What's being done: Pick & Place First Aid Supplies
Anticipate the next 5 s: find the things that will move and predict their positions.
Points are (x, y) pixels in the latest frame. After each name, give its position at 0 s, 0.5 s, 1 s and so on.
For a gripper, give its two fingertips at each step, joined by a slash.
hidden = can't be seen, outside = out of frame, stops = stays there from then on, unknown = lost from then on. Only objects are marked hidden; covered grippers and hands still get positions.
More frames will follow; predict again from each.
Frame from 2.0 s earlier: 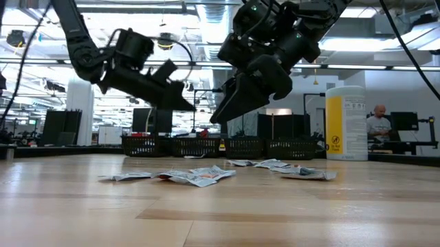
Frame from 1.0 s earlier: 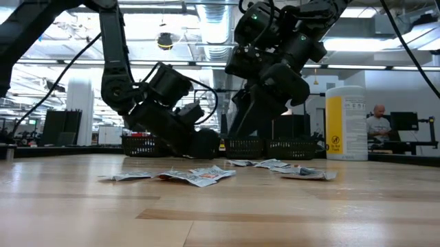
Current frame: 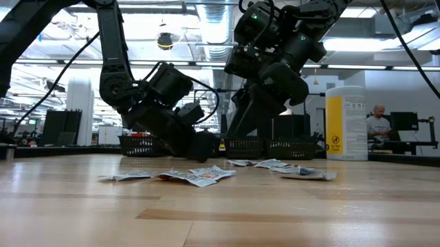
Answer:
robot's left gripper: (208, 158)/(208, 158) (220, 117)/(220, 117) (220, 117)/(221, 118) (214, 149)/(219, 148) (220, 144)/(225, 144) (210, 132)/(212, 132) (206, 150)/(206, 154) (203, 148)/(206, 153) (197, 156)/(200, 160) (198, 159)/(199, 159) (204, 155)/(204, 155)

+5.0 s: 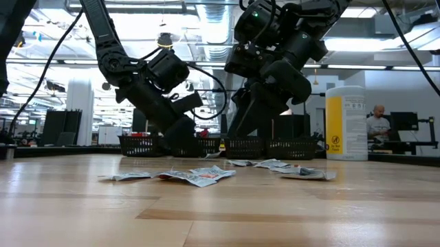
robot's left gripper: (204, 155)/(204, 155) (211, 113)/(211, 113) (197, 111)/(198, 112) (196, 124)/(197, 125) (201, 118)/(203, 119) (195, 108)/(196, 109) (157, 124)/(157, 124) (146, 120)/(146, 119) stops
robot's right gripper: (239, 136)/(230, 137) (237, 136)/(229, 136) (236, 135)/(228, 136) (236, 135)/(228, 136) (238, 136)/(230, 137) (241, 139)/(234, 140) (266, 157)/(259, 152) (282, 139)/(279, 136) (267, 111)/(270, 116) (268, 141)/(271, 143) (274, 161)/(275, 160)

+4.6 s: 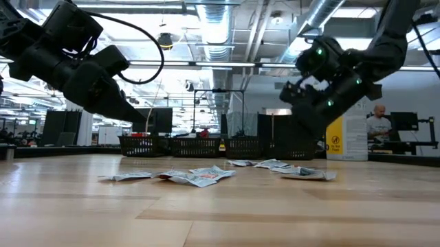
white first aid packet: (269, 163) (266, 163) (263, 163) (262, 163) (262, 163) (264, 163) (269, 161) (270, 163) (266, 161) (261, 159) (253, 141)
robot's right gripper: (271, 152)/(273, 152) (274, 162)/(275, 161) (271, 158)/(272, 158) (271, 157)/(272, 159) (271, 164)/(272, 167) (271, 167)/(272, 169) (271, 153)/(271, 153) (272, 124)/(272, 124) (281, 154)/(280, 158) (278, 167)/(277, 170) (277, 169)/(277, 169)

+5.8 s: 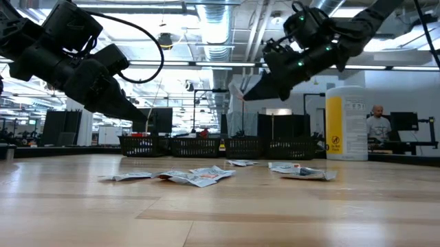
white first aid packet: (236, 92) (247, 93) hidden hidden hidden hidden hidden hidden hidden hidden hidden
white first aid packet: (243, 162) (243, 162) (243, 162) (243, 162) (243, 162) (243, 162) (243, 162) (240, 161) (238, 161) (235, 140) (230, 105)
robot's right gripper: (245, 101)/(245, 101) (253, 102)/(254, 102) (247, 118)/(248, 118) (246, 119)/(250, 120) (237, 116)/(238, 117) (234, 117)/(232, 117) (240, 156)/(237, 154) (241, 164)/(239, 162) (240, 164)/(239, 163) (240, 158)/(240, 158) (234, 102)/(234, 101)

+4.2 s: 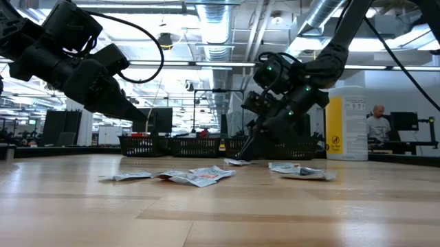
white first aid packet: (238, 161) (233, 126) (232, 113) (235, 125) (234, 127) hidden hidden hidden hidden hidden hidden
robot's right gripper: (239, 163)/(239, 162) (232, 131)/(232, 131) (236, 101)/(236, 101) (240, 124)/(240, 124) (239, 123)/(241, 122) (227, 124)/(227, 123) (240, 143)/(236, 142) (237, 165)/(233, 162) (236, 164)/(236, 164) (226, 134)/(226, 134) (225, 116)/(225, 116)

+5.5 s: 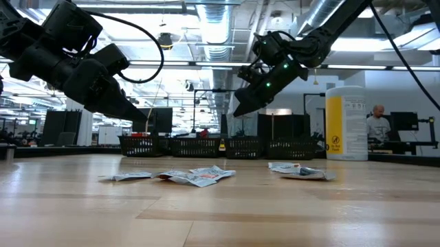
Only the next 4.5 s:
robot's right gripper: (235, 115)/(235, 115) (233, 117)/(236, 116) (227, 122)/(227, 122) (260, 144)/(255, 145) (277, 153)/(269, 152) (275, 152)/(268, 151) (279, 163)/(272, 162) (275, 161)/(268, 160) (279, 170)/(273, 169) (275, 169)/(274, 169)

